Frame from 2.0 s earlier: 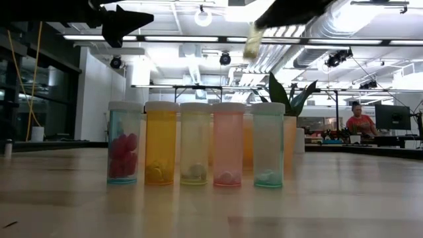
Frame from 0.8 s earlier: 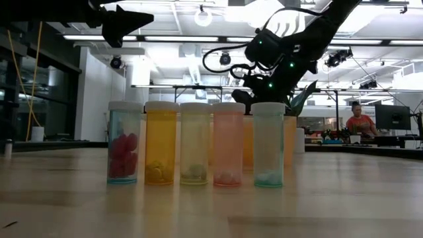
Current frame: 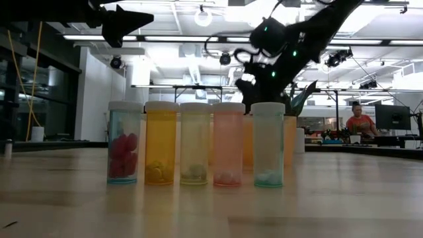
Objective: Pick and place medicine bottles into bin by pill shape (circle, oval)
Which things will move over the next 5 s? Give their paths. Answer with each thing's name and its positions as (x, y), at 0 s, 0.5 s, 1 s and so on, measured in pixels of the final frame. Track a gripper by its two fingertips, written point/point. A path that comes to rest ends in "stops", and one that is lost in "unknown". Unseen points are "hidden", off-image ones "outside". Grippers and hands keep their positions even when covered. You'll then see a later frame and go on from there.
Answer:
robot's left gripper: (153, 16)/outside (153, 18)/outside (152, 23)/(151, 4) (152, 23)/(151, 4) (152, 23)/(151, 4) (152, 23)/(151, 4) (152, 23)/(151, 4) (143, 26)/(140, 7) (135, 24)/(129, 1) (133, 20)/outside (133, 19)/outside
robot's right gripper: (238, 116)/(250, 116) (240, 65)/(243, 73) (262, 9)/(253, 25) (261, 10)/(253, 26) (261, 10)/(253, 26) (261, 11)/(253, 27) (261, 16)/(253, 31) (266, 16)/(258, 34) outside (225, 7)/(225, 35) (258, 72)/(258, 85)

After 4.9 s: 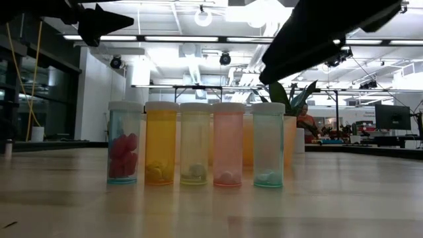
green pill bottle: (268, 145) (268, 145) (268, 145) (268, 145) (267, 145) (290, 124) (294, 70) (266, 53) hidden hidden hidden
robot's right gripper: (259, 69)/(258, 83) (260, 113)/(259, 115) (258, 114)/(258, 116) (258, 115)/(258, 117) (259, 116)/(259, 117) (282, 95)/(278, 96) (301, 21)/(297, 28) (247, 51)/(249, 53) (219, 81)/(224, 83) (226, 117)/(231, 117) (233, 124)/(238, 124)

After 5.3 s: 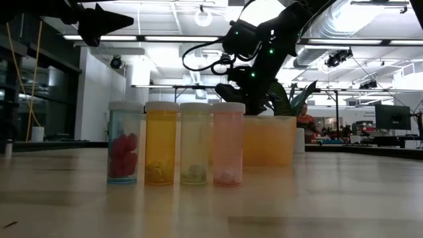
robot's left gripper: (133, 19)/outside (133, 19)/outside (133, 19)/outside (133, 19)/outside (133, 19)/outside (133, 19)/outside (134, 17)/outside (134, 17)/outside (134, 17)/outside (134, 17)/outside (136, 8)/outside
robot's right gripper: (233, 124)/(238, 124) (232, 124)/(238, 124) (233, 125)/(239, 125) (231, 125)/(241, 125) (233, 107)/(242, 106) (238, 52)/(241, 62) outside/(251, 17) stops

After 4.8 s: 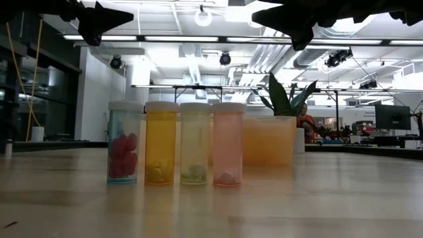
robot's left gripper: (134, 15)/outside (142, 2)/outside outside outside outside (123, 48)/(89, 35) (154, 92)/(142, 75) (166, 112)/(162, 101) (166, 110)/(163, 102) (165, 95)/(161, 87) (164, 97)/(161, 91)

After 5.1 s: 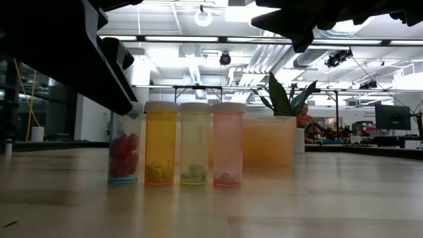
blue bottle with red pills: (125, 142) (127, 106) (141, 33) hidden hidden hidden hidden hidden hidden hidden hidden
robot's left gripper: (165, 97)/(162, 91) (164, 69)/(162, 62) (149, 19)/(150, 14) (197, 67)/(200, 66) (218, 105)/(222, 105) (214, 118)/(218, 118) (214, 118)/(219, 117) (213, 119)/(219, 118) (208, 108)/(216, 107) (185, 49)/(193, 41) (142, 30)/(139, 10)
robot's right gripper: (255, 4)/(251, 22) (255, 8)/(251, 25) (253, 13)/(251, 29) (251, 10)/(249, 25) (252, 9)/(249, 25) (252, 10)/(249, 26) (252, 10)/(249, 26) (252, 10)/(249, 26) (252, 10)/(249, 26) (252, 10)/(249, 26) (251, 1)/(248, 17)

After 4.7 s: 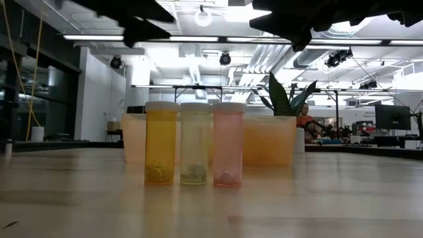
robot's left gripper: (167, 36)/(171, 22) (135, 34)/(131, 14) (130, 12)/outside (130, 13)/outside stops
robot's right gripper: (251, 8)/(249, 24) (251, 1)/(248, 17) outside/(248, 4) (244, 14)/(241, 35) (231, 51)/(233, 67) (225, 64)/(230, 82) (224, 44)/(228, 76) (218, 91)/(226, 102) (213, 101)/(223, 109) (220, 112)/(229, 118) (224, 115)/(228, 118)

